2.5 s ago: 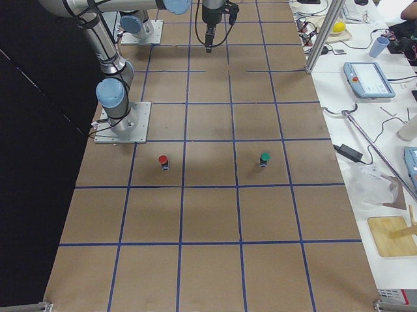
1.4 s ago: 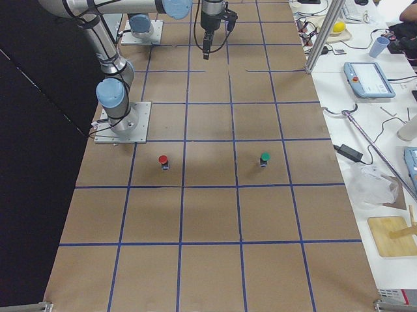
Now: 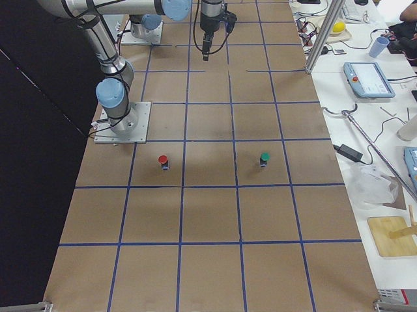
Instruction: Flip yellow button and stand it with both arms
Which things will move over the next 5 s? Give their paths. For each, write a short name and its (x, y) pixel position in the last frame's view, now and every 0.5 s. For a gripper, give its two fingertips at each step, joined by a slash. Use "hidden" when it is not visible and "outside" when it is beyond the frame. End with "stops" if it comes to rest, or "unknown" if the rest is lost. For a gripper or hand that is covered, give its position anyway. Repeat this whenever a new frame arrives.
robot's left gripper: (221, 1)/(212, 6) (220, 3)/(211, 7) (216, 6)/(207, 10) (215, 7)/(208, 11) (214, 7)/(210, 9) (215, 7)/(211, 9) (217, 18)/(212, 18) (217, 26)/(213, 24) (213, 20)/(212, 16) (211, 16)/(211, 9) (211, 13)/(212, 6)
robot's right gripper: (209, 49)/(205, 61) (209, 49)/(206, 61) (209, 49)/(205, 61) (209, 50)/(205, 62) (208, 51)/(204, 63) (208, 51)/(204, 63) (210, 48)/(206, 61) (219, 38)/(209, 52) (231, 29)/(215, 40) (230, 22)/(213, 32) (222, 14)/(205, 23)

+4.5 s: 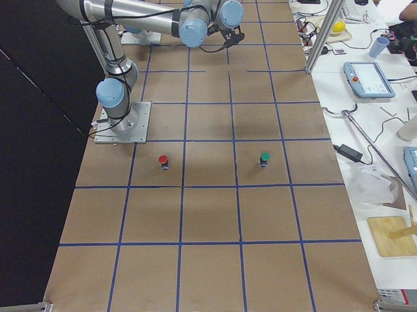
robot's left gripper: (211, 16)/(211, 9) (211, 13)/(212, 6) (212, 13)/(212, 6) (212, 13)/(212, 6) (212, 14)/(212, 7) (212, 14)/(212, 7) (212, 15)/(213, 4) (212, 16)/(214, 1) (219, 17)/(220, 8) (222, 9)/(224, 8) outside/(220, 3)
robot's right gripper: (229, 22)/(213, 31) (222, 14)/(205, 23) (222, 11)/(205, 20) (221, 14)/(204, 21) (220, 14)/(205, 20) (216, 15)/(208, 18) (216, 15)/(209, 18) (220, 21)/(212, 24) (225, 47)/(217, 51) (228, 73)/(221, 78) (226, 102)/(219, 106)

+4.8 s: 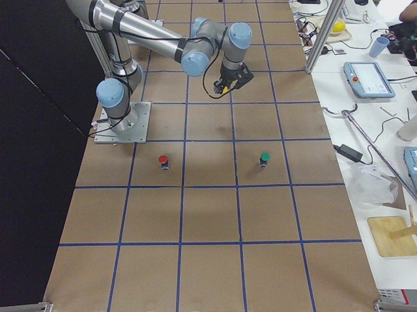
yellow push button: (223, 90) (221, 122) (222, 143) (223, 152) (223, 154) (221, 155) (220, 156) (218, 157) stops
robot's left gripper: (220, 1)/(222, 5) outside/(219, 1) outside stops
robot's right gripper: (226, 88)/(220, 92) (224, 123)/(217, 126) (228, 145)/(220, 147) (227, 153)/(219, 155) (228, 154)/(219, 155) (225, 154)/(216, 156) (223, 157)/(215, 158) (222, 158)/(214, 159) (222, 159)/(214, 159) (221, 158)/(211, 159) (226, 153)/(209, 156)

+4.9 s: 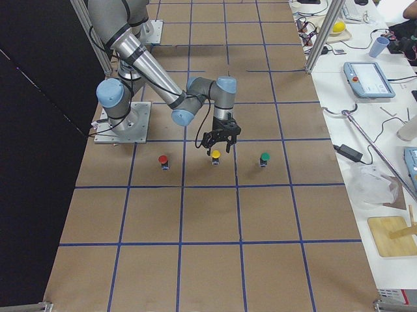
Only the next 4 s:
robot's right gripper: (226, 154)/(208, 156) (230, 146)/(213, 152) (233, 124)/(220, 133) (235, 94)/(225, 104) (229, 66)/(222, 78) (222, 47)/(217, 59) (214, 43)/(211, 55) (213, 45)/(211, 58) (214, 48)/(211, 60)

